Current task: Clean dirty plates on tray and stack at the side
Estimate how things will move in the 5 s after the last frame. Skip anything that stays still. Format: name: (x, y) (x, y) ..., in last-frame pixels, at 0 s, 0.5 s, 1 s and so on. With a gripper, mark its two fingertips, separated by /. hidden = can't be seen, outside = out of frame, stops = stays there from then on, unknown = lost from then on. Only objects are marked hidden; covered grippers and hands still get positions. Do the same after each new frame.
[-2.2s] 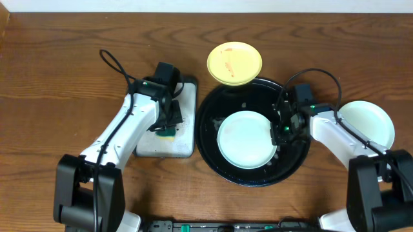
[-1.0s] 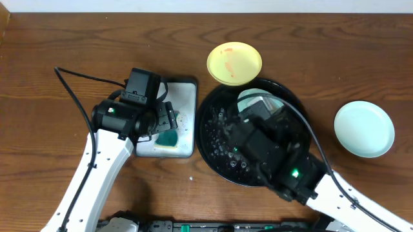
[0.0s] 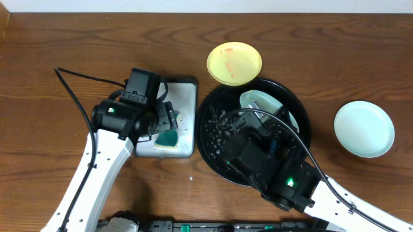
light green plate: (269, 115) (270, 115) (270, 115) (270, 115) (269, 115) (268, 114) (277, 111) (326, 102) (367, 123) (365, 128) (366, 128)
robot's right gripper: (283, 109)/(283, 109) (284, 109)/(284, 109) (284, 109)/(284, 109) (284, 109)/(284, 109) (284, 109)/(284, 109) (281, 108)/(281, 108) (291, 109)/(291, 109) (349, 110)/(349, 110) (393, 141)/(396, 145) (345, 100)/(357, 109) (260, 68)/(274, 69)

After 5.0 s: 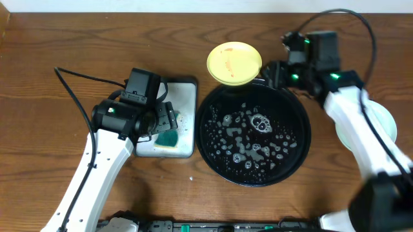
yellow plate: (234, 63) (231, 61) (228, 89) (246, 110) (247, 127) stops
robot's left gripper: (142, 124)/(169, 117) (142, 124)/(169, 117) (142, 124)/(169, 117) (142, 124)/(169, 117) (142, 124)/(169, 117) (142, 124)/(169, 117) (152, 126)/(174, 121) (166, 129)/(167, 129) (155, 130)/(173, 127) (164, 134)/(165, 134) (169, 119)/(171, 119)
robot's right gripper: (260, 68)/(274, 69) (242, 74)/(255, 76) (254, 91)/(254, 91) (275, 110)/(275, 110) (268, 133)/(276, 136) (270, 98)/(282, 95) (272, 105)/(283, 102) (273, 107)/(282, 105) (274, 109)/(283, 107) (284, 113)/(295, 113) (274, 121)/(282, 121)

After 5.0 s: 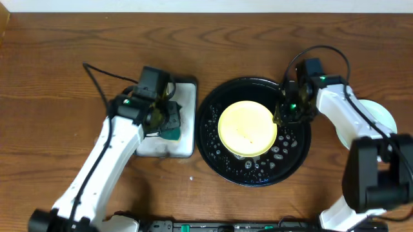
yellow plate: (247, 129) (241, 131) (241, 131) (240, 131) (237, 131) (235, 130) stops
green and yellow sponge: (170, 124) (204, 119) (228, 126) (237, 134) (225, 129) (230, 123) (238, 123) (225, 127) (218, 130) stops
robot's left gripper: (169, 119)/(171, 119) (205, 115)/(207, 115) (229, 124)/(230, 124) (244, 134)/(245, 134) (210, 127)/(212, 127) (233, 118)/(234, 118) (246, 122)/(247, 122) (213, 127)/(215, 127) (234, 126)/(236, 125) (246, 140)/(247, 140) (217, 133)/(218, 133)
robot's right gripper: (274, 121)/(282, 121) (268, 128)/(268, 128) (266, 129)/(266, 129) (266, 129)/(266, 129) (262, 131)/(262, 131) stops

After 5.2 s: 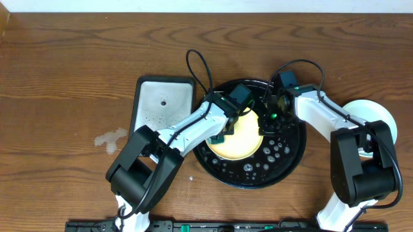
yellow plate: (234, 132) (236, 133) (239, 134) (241, 135) (241, 135) (240, 134) (239, 134) (255, 120) (261, 115) (258, 113) (257, 114)
green and yellow sponge: (218, 130) (196, 130) (174, 131) (160, 130) stops
robot's left gripper: (209, 126)/(211, 126) (209, 114)/(210, 114) (155, 120)/(162, 118) (144, 117)/(167, 111) (139, 117)/(166, 109) stops
robot's right gripper: (261, 133)/(261, 133) (261, 133)/(261, 133) (270, 128)/(270, 128) (277, 114)/(277, 114) (266, 121)/(274, 119) (264, 123)/(264, 123) (262, 124)/(262, 124) (281, 113)/(281, 113) (287, 106)/(287, 106) (274, 105)/(274, 105) (269, 108)/(269, 108)

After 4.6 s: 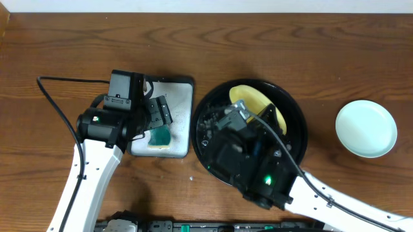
yellow plate: (257, 113) (257, 114) (255, 115) (252, 115) (251, 115) (251, 115) (255, 113) (276, 107) (319, 103) (362, 122) (369, 132)
robot's right gripper: (271, 107)/(271, 107) (269, 108)/(269, 108) (264, 108)/(264, 108) (263, 108)/(263, 108) (263, 108)/(263, 108) (263, 108)/(263, 108) (264, 108)/(264, 108) (281, 104)/(281, 104) (363, 109)/(363, 109) (391, 140)/(395, 146) (348, 93)/(359, 100)

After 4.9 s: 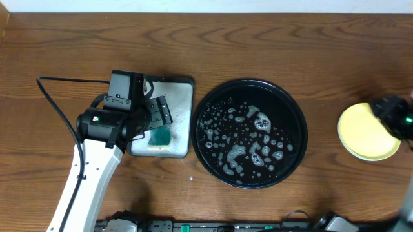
robot's left gripper: (139, 117)/(167, 109) (139, 117)/(167, 109) (139, 117)/(167, 109) (139, 117)/(167, 109) (139, 117)/(167, 109) (139, 117)/(167, 109) (128, 115)/(156, 107) (106, 124)/(133, 118) (112, 130)/(138, 125) (116, 134)/(141, 129) (116, 134)/(141, 129)
robot's right gripper: (370, 100)/(378, 111) (278, 139)/(305, 118) (288, 143)/(323, 125) (295, 137)/(332, 128) (291, 134)/(326, 125) (288, 137)/(322, 129) stops

